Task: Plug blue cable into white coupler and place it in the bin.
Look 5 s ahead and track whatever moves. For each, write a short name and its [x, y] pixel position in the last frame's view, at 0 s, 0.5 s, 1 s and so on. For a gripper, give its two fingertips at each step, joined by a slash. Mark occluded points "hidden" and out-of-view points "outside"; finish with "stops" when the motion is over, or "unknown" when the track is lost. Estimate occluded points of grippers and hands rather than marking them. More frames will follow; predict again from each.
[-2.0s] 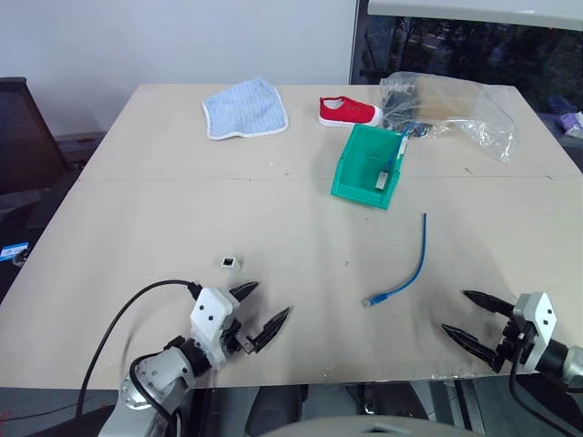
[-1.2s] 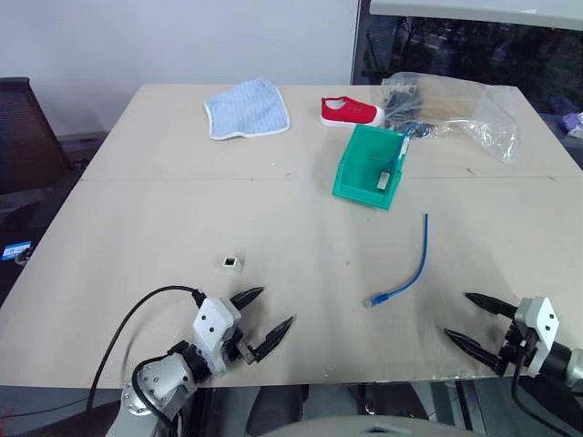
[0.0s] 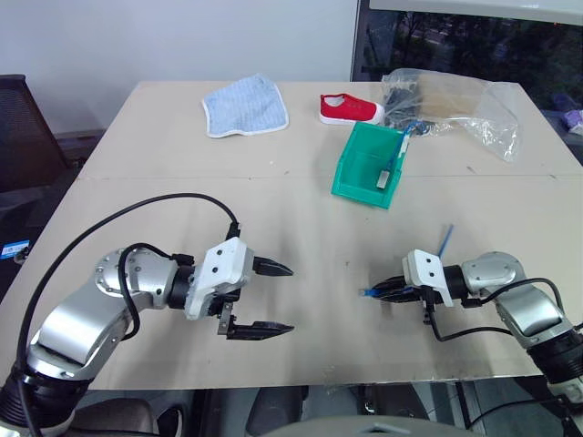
blue network cable: [419, 275] [405, 228] [399, 228] [395, 228] [395, 228] [395, 230] [404, 222] [428, 179] [428, 184] [435, 181] [443, 177]
left gripper: [293, 273]/[294, 328] [297, 225]/[299, 273] [312, 218]/[312, 258] [338, 218]/[334, 251] [343, 225]/[341, 249] [346, 233]/[345, 243] [362, 229]/[360, 233] [382, 198]/[380, 201] [380, 200]/[378, 203] [322, 193]/[336, 203] [249, 185]/[282, 204]
right gripper: [372, 289]/[372, 296] [350, 230]/[349, 238] [363, 214]/[359, 249] [428, 243]/[404, 273] [429, 235]/[402, 266] [428, 237]/[401, 268] [423, 246]/[396, 272] [390, 198]/[375, 213] [385, 186]/[382, 191] [391, 184]/[387, 188] [398, 181]/[394, 185]

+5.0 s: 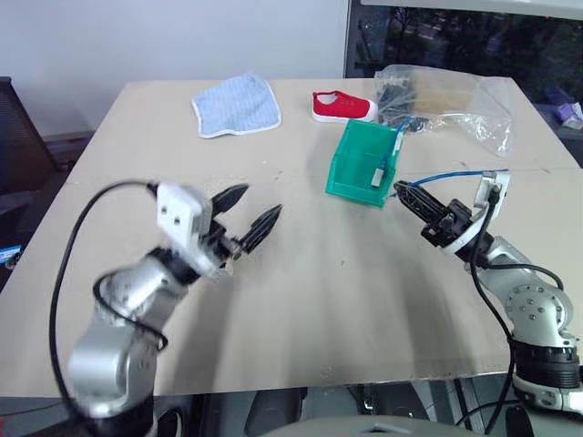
blue network cable: [443, 177] [428, 186] [433, 198] [420, 198] [407, 197] [404, 198] [405, 200] [408, 202] [407, 202] [396, 199] [397, 182]
white coupler: [229, 265] [229, 265] [229, 265] [281, 261] [334, 257] [354, 254] [354, 254] [355, 253] [355, 254] [353, 256] [355, 235]
left gripper: [249, 185]/[282, 204] [200, 260]/[239, 265] [221, 263]/[249, 265] [278, 257]/[297, 264] [335, 250]/[344, 263] [357, 248]/[363, 262] [357, 248]/[363, 262] [357, 247]/[363, 262] [357, 247]/[362, 263] [355, 248]/[361, 263] [348, 232]/[357, 249]
right gripper: [398, 181]/[394, 185] [383, 193]/[380, 197] [387, 207]/[383, 211] [372, 220]/[371, 226] [358, 232]/[358, 241] [352, 238]/[353, 247] [353, 237]/[353, 246] [354, 237]/[355, 246] [355, 238]/[356, 247] [351, 240]/[351, 249] [355, 216]/[353, 223]

